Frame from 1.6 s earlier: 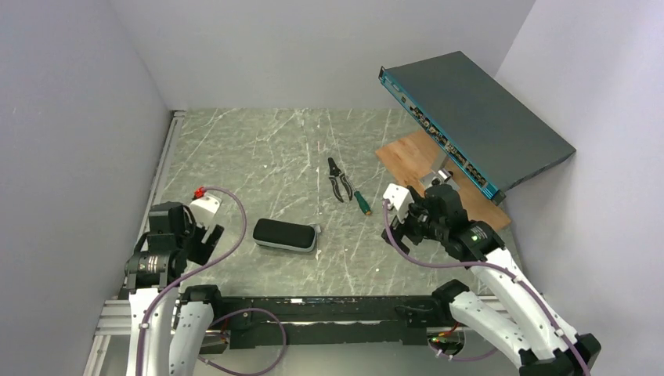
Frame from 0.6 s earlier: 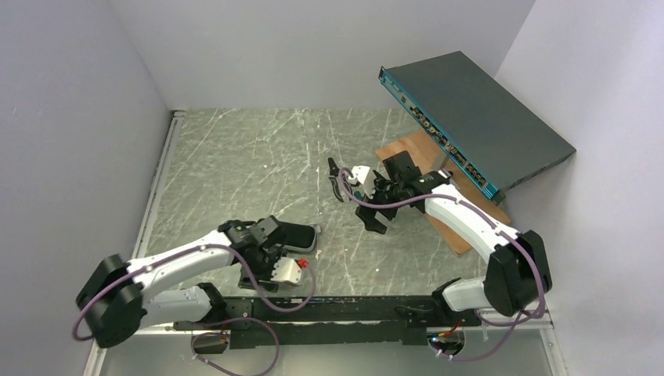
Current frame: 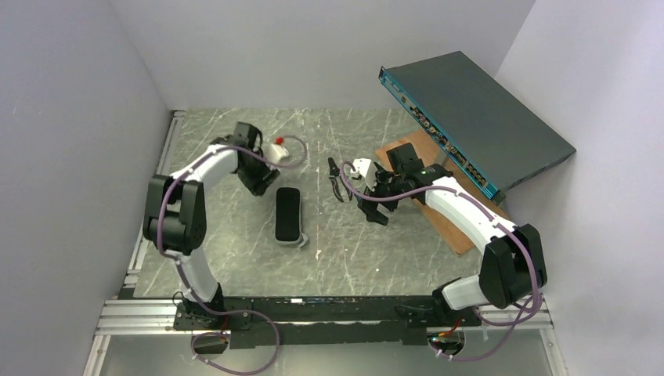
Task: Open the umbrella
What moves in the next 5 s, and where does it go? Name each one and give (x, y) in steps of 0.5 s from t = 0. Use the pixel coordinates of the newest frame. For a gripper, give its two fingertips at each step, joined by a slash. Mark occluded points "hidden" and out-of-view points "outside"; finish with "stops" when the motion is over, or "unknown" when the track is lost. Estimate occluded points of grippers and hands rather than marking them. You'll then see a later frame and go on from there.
black zippered umbrella case: (288, 216) (289, 206) (289, 196) (289, 186) (289, 186) (289, 186) (294, 184) (299, 182) stops
robot's left gripper: (255, 182)/(264, 194) (261, 213)/(268, 236) (279, 247)/(279, 268) (248, 183)/(262, 195) (234, 185)/(250, 196) (231, 190)/(245, 205) (254, 199)/(258, 207) (264, 194)/(267, 200) (268, 184)/(272, 189) (273, 192)/(277, 196) (272, 185)/(278, 190)
robot's right gripper: (368, 219)/(376, 193) (363, 216)/(373, 191) (368, 220)/(377, 194) (367, 220)/(375, 194) (337, 190)/(343, 164) (289, 181)/(294, 157) (298, 188)/(302, 168) (301, 179)/(308, 166) (304, 177)/(312, 168) stops

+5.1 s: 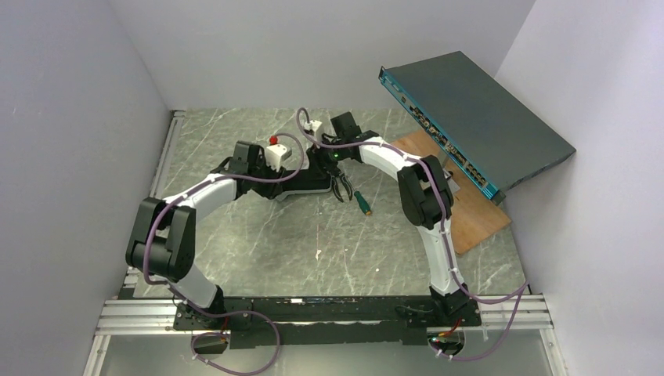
robot's left gripper: (275, 187)/(282, 192) (264, 195)/(273, 197) (280, 202)/(286, 203) (274, 195)/(282, 197) (280, 201)/(287, 203) (287, 202)/(298, 204) (289, 202)/(289, 203) (280, 197)/(280, 197) stops
robot's right gripper: (309, 180)/(315, 172) (315, 186)/(319, 178) (317, 186)/(322, 179) (317, 186)/(322, 180) (317, 186)/(322, 180) (317, 187)/(322, 181) (317, 186)/(322, 181) (316, 186)/(320, 181) (313, 187)/(316, 181) (312, 189)/(315, 168) (316, 194)/(321, 171)

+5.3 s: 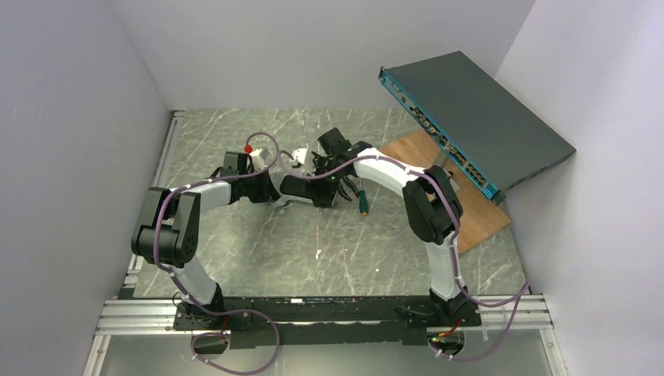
black zippered umbrella case: (308, 191) (308, 191) (309, 190) (311, 188) (312, 189) (313, 192) (314, 194) (317, 197) (323, 202) stops
robot's left gripper: (280, 198)/(280, 198) (279, 199)/(279, 199) (280, 198)/(280, 198) (283, 200)/(283, 200) (279, 198)/(279, 198) (268, 180)/(273, 192) (286, 194)/(287, 211) (288, 179)/(293, 196) (289, 205)/(296, 213) (295, 220)/(302, 227) (299, 220)/(302, 223)
robot's right gripper: (315, 205)/(320, 182) (319, 206)/(325, 184) (327, 198)/(327, 182) (329, 194)/(324, 179) (328, 193)/(322, 178) (329, 198)/(322, 183) (330, 199)/(323, 184) (334, 200)/(327, 186) (340, 203)/(331, 190) stops

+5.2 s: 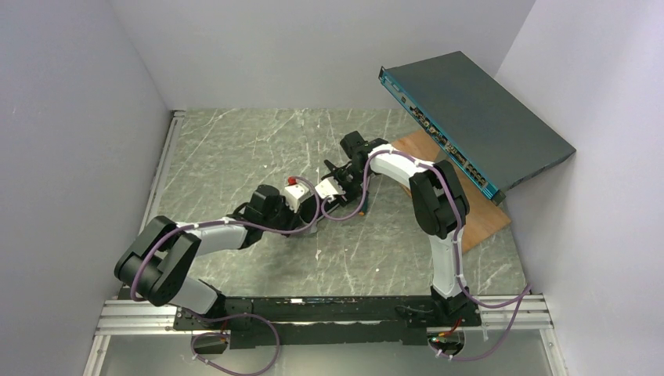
robot's left gripper: (300, 221)/(301, 222) (293, 208)/(293, 208) (288, 198)/(288, 198) (287, 192)/(289, 193) (292, 193)/(294, 194) (299, 211)/(300, 212) (299, 213)/(304, 217) (305, 222)/(309, 227) (302, 217)/(309, 224) (302, 222)/(310, 231) (309, 224)/(309, 225)
robot's right gripper: (342, 204)/(332, 191) (342, 204)/(331, 191) (341, 207)/(333, 185) (344, 192)/(348, 177) (344, 208)/(347, 204) (332, 189)/(338, 182) (326, 182)/(339, 175) (319, 195)/(334, 192) (318, 197)/(328, 196) stops

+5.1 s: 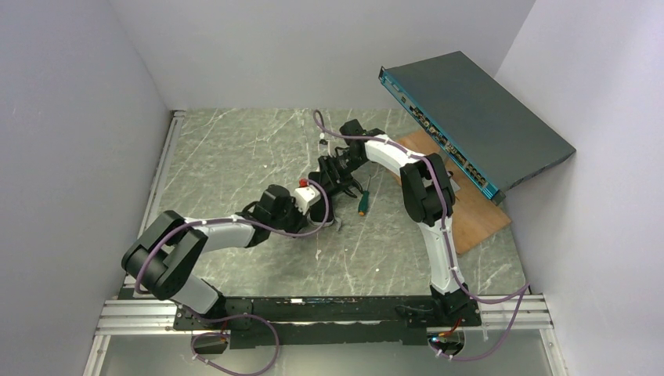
robot's left gripper: (307, 222)/(307, 222) (303, 203)/(303, 203) (295, 184)/(296, 185) (275, 173)/(288, 177) (244, 165)/(270, 166) (235, 174)/(260, 172) (250, 187)/(270, 189) (259, 201)/(277, 207) (277, 211)/(290, 217) (288, 212)/(300, 217) (298, 206)/(304, 208)
robot's right gripper: (319, 198)/(328, 197) (318, 199)/(326, 197) (317, 200)/(324, 197) (314, 191)/(330, 183) (307, 201)/(325, 192) (310, 207)/(326, 196) (323, 210)/(321, 192) (320, 207)/(317, 184) (324, 206)/(325, 189) stops

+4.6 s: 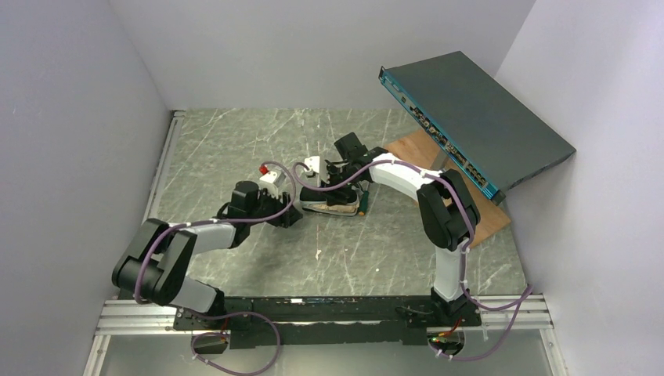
robot's left gripper: (290, 210)/(302, 215) (300, 206)/(304, 207) (293, 204)/(293, 204) (289, 200)/(294, 202) (299, 215)/(306, 222) (309, 222)/(309, 222) (303, 218)/(303, 218) (298, 214)/(298, 214) (293, 214)/(293, 214) (295, 214)/(295, 214) (299, 215)/(299, 215)
robot's right gripper: (329, 204)/(329, 191) (328, 204)/(329, 191) (331, 205)/(330, 192) (334, 210)/(330, 198) (335, 212)/(330, 200) (335, 212)/(330, 201) (336, 216)/(329, 205) (335, 216)/(326, 205) (326, 210)/(320, 186) (330, 194)/(344, 180) (323, 199)/(341, 198)

